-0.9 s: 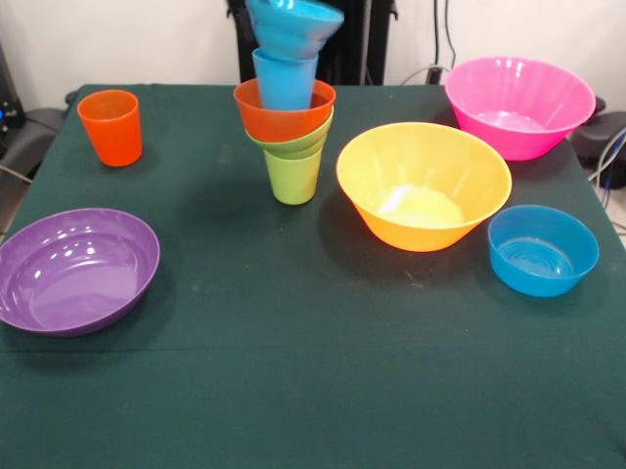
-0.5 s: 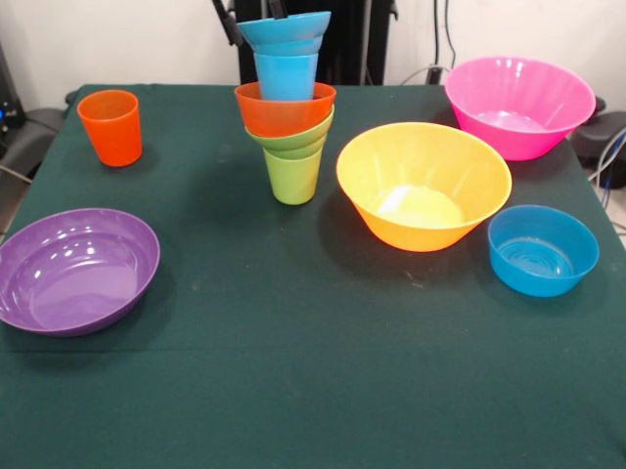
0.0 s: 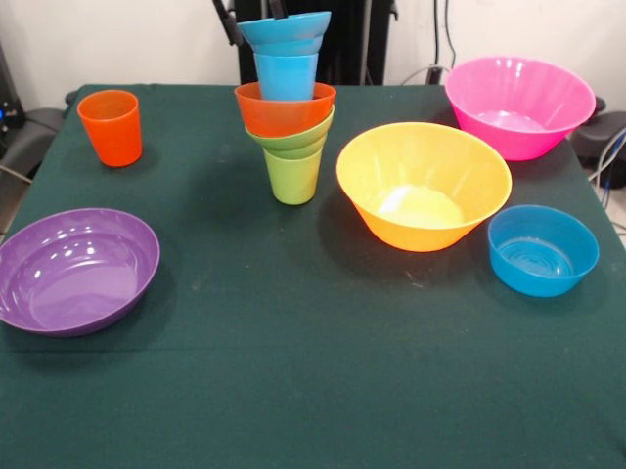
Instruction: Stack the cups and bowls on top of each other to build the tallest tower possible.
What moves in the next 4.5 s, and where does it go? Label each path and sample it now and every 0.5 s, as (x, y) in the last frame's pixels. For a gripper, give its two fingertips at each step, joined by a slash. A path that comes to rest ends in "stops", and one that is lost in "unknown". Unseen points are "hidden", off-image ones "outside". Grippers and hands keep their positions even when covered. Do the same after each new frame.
light blue stepped bowl: (285, 35) (285, 35) (280, 32) (243, 45) hidden hidden hidden hidden hidden hidden
light blue cup: (286, 84) (286, 84) (284, 80) (251, 79) (201, 77) (161, 75) (128, 73) (110, 73) stops
orange bowl: (285, 110) (285, 110) (286, 107) (260, 101) (247, 105) stops
green stepped bowl: (291, 132) (291, 132) (291, 131) (272, 128) (262, 129) (270, 131) (280, 131) (287, 130) stops
gripper: (280, 23)/(246, 37) (279, 22)/(245, 36) (266, 7)/(231, 19) outside/(222, 1) outside outside/(202, 2) (225, 24)/(193, 37) (229, 35)/(199, 49) (180, 31)/(151, 40) (190, 36)/(163, 46)

